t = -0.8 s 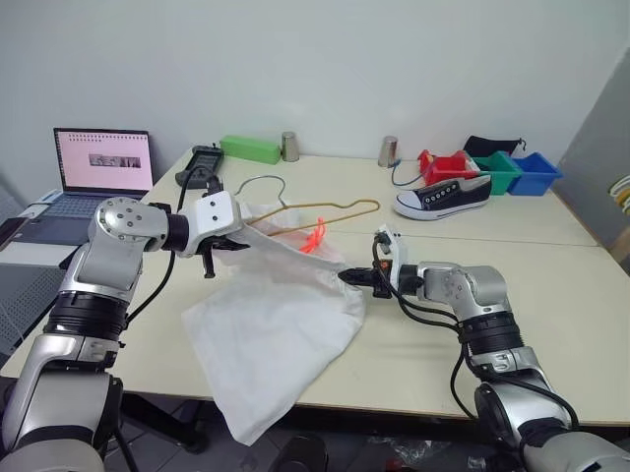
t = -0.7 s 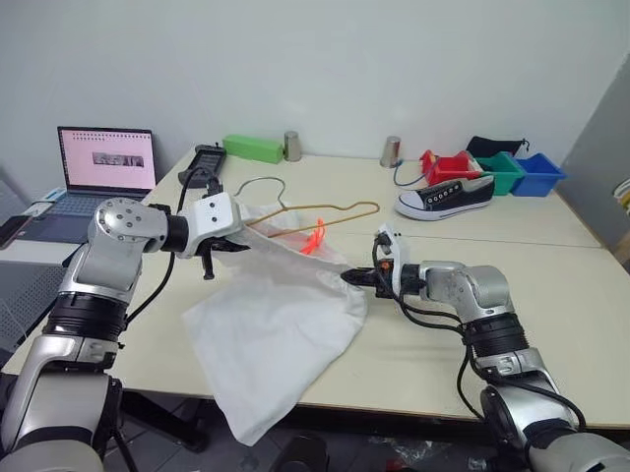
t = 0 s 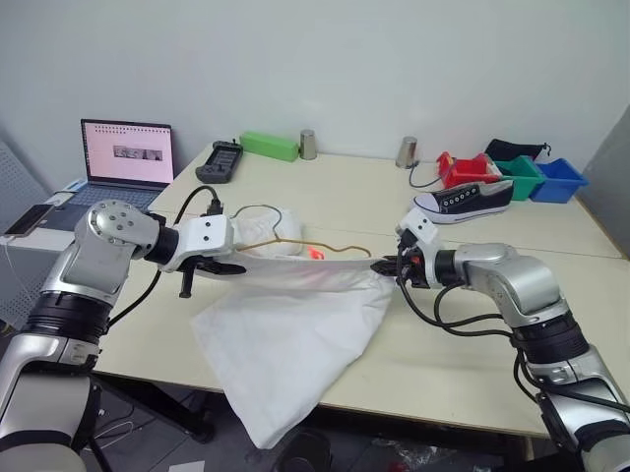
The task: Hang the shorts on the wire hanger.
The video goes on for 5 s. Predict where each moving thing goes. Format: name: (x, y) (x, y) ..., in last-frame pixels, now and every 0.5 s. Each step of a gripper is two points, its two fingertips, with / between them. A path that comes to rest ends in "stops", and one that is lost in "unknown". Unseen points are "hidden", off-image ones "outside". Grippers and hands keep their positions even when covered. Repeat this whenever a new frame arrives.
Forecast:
white shorts with orange drawstring: (289, 323) (292, 323) (293, 322) (297, 317) (325, 297) (362, 276) (364, 276) (365, 278) (368, 279) (370, 278) (389, 276)
yellow wire hanger: (290, 249) (298, 229) (292, 240) (291, 246) (311, 239) (347, 228) (353, 229) (359, 231) (366, 232) (372, 229) (409, 229)
left gripper: (246, 270)/(244, 258) (257, 254)/(253, 242) (249, 261)/(246, 249) (247, 261)/(245, 250) (265, 251)/(265, 241) (300, 245)/(300, 235) (306, 244)/(306, 234) (309, 242)/(309, 233) (311, 237)/(311, 227) (314, 229)/(311, 213) (334, 224)/(326, 195)
right gripper: (370, 265)/(372, 268) (373, 266)/(375, 269) (374, 261)/(376, 264) (372, 252)/(373, 255) (360, 233)/(362, 236) (356, 226)/(359, 231) (373, 232)/(376, 237) (379, 235)/(381, 244) (379, 232)/(379, 242) (382, 228)/(383, 234) (415, 235)/(416, 240)

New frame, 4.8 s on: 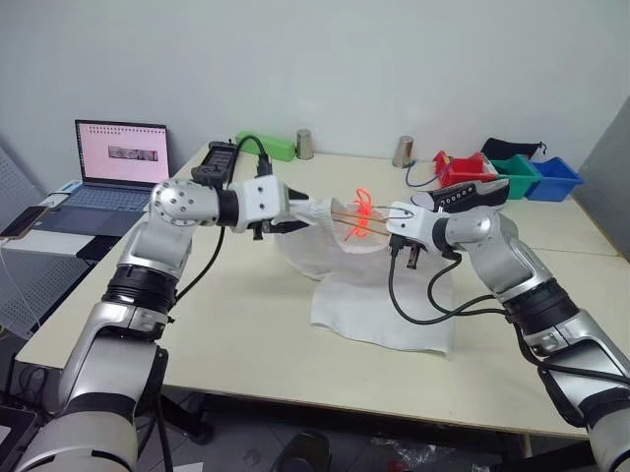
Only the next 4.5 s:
white shorts with orange drawstring: (372, 276) (415, 274) (458, 273) (516, 280) (583, 300) (595, 303) (608, 306) (618, 309) (621, 318) (623, 326)
yellow wire hanger: (377, 223) (457, 236) (537, 250) (604, 263) hidden hidden hidden hidden hidden hidden
left gripper: (315, 222)/(309, 197) (363, 227)/(351, 192) (410, 231)/(392, 187) (473, 235)/(454, 181) (554, 232)/(533, 170) (563, 237)/(543, 173) (572, 243)/(554, 175) (579, 247)/(561, 177) (575, 246)/(557, 176) (572, 245)/(553, 175)
right gripper: (388, 224)/(388, 230) (456, 250)/(457, 255) (524, 276)/(527, 280) (581, 303)/(585, 306) outside outside outside outside outside outside

